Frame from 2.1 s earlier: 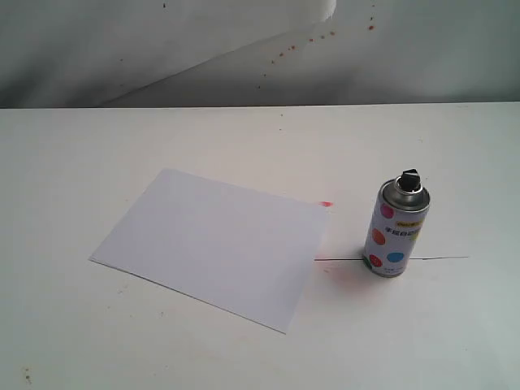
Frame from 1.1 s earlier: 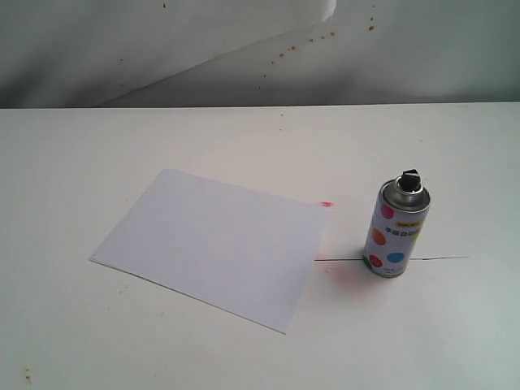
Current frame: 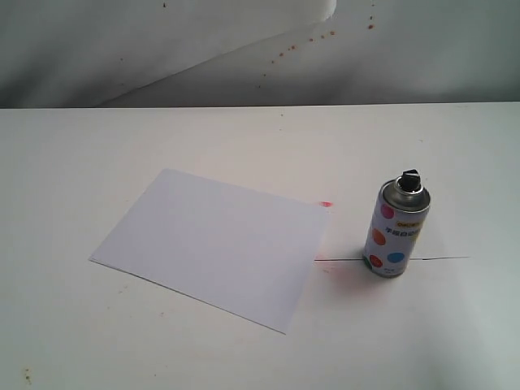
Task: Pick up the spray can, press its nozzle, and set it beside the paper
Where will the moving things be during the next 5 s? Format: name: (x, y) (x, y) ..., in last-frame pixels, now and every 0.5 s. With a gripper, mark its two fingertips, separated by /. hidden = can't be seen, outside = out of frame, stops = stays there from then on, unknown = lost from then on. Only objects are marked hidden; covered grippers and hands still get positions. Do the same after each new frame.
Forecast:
robot's right gripper: outside outside (499, 205)/outside (492, 201)/outside (411, 278)/(473, 247) (391, 273)/(442, 234) (398, 244)/(448, 211) (380, 252)/(414, 209) (375, 239)/(402, 192) (370, 240)/(397, 196) (356, 244)/(382, 199)

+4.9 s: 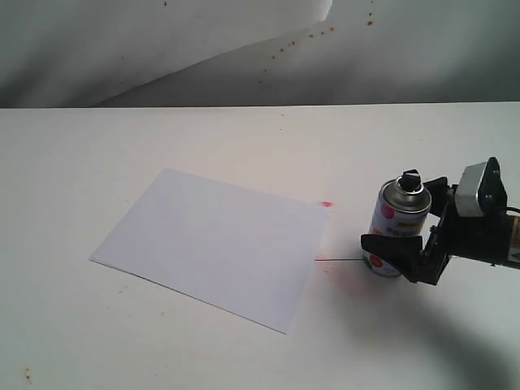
spray can with colored dots: (397, 227) (397, 227) (397, 227) (396, 229) (396, 229) (393, 225) (390, 208) (385, 171) (345, 185) (307, 211) (282, 217)
robot's right gripper: (362, 241)/(388, 194) (349, 249)/(372, 205) (349, 253)/(370, 210) (349, 257)/(369, 213) (350, 256)/(373, 216) (356, 242)/(372, 219) (364, 235)/(383, 214) (370, 184)/(400, 156) (338, 198)/(362, 160) (282, 217)/(297, 176) (289, 250)/(300, 207)

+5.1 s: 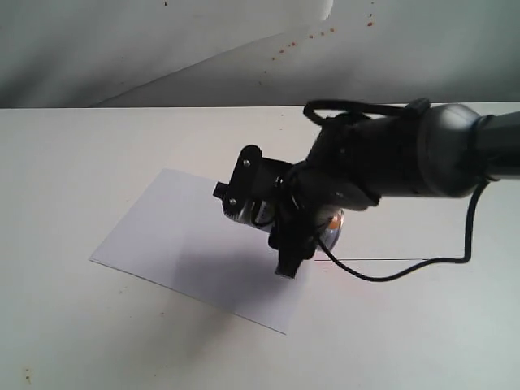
robot's left gripper: outside outside outside outside outside (98, 134)/(98, 134) (182, 155)/(182, 155) (215, 209)/(215, 209) (224, 213)/(224, 213) (241, 213)/(241, 213) (253, 216)/(253, 216)
robot's right gripper: (283, 239)/(296, 196) (282, 252)/(292, 212) (281, 248)/(291, 207) stops

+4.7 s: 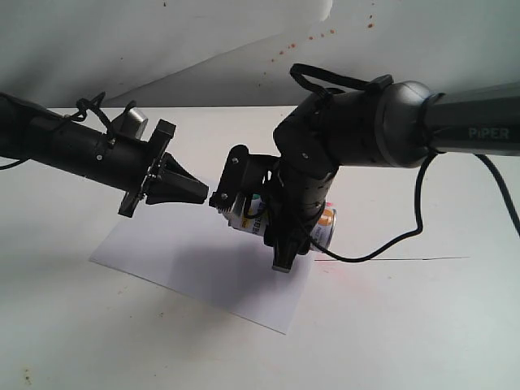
spray can with colored dots: (276, 219) (277, 220) (277, 221) (277, 221) (278, 221) (292, 168) (315, 81) (353, 38) (404, 57) (412, 79) (435, 114)
robot's left gripper: (245, 216)/(245, 216) (254, 215)/(254, 215) (245, 227)/(245, 227) (251, 229)/(251, 229) (251, 229)/(251, 229) (184, 187)/(184, 187) outside outside outside stops
robot's right gripper: (282, 246)/(291, 205) (284, 247)/(292, 206) (284, 247)/(292, 206) (285, 248)/(294, 207) (285, 248)/(294, 207) (284, 247)/(293, 206) (289, 189)/(315, 156) (331, 56)/(376, 37) (362, 90)/(413, 73) (394, 70)/(451, 55) (398, 129)/(445, 123)

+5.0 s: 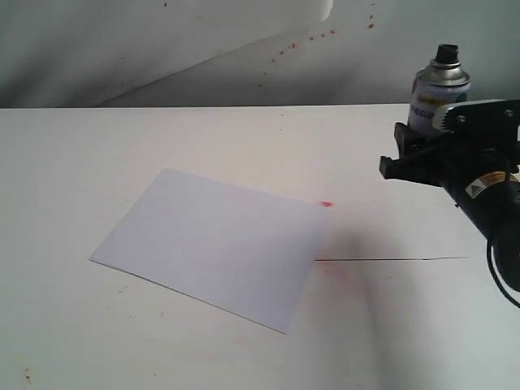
spray can with colored dots: (435, 114) (394, 131) (362, 141) (360, 143) (359, 145) stops
robot's right gripper: (398, 129)/(445, 123) (364, 151)/(401, 140) (335, 158)/(366, 145) (324, 156)/(353, 143) (322, 150)/(367, 134) (320, 123)/(369, 100) outside outside stops

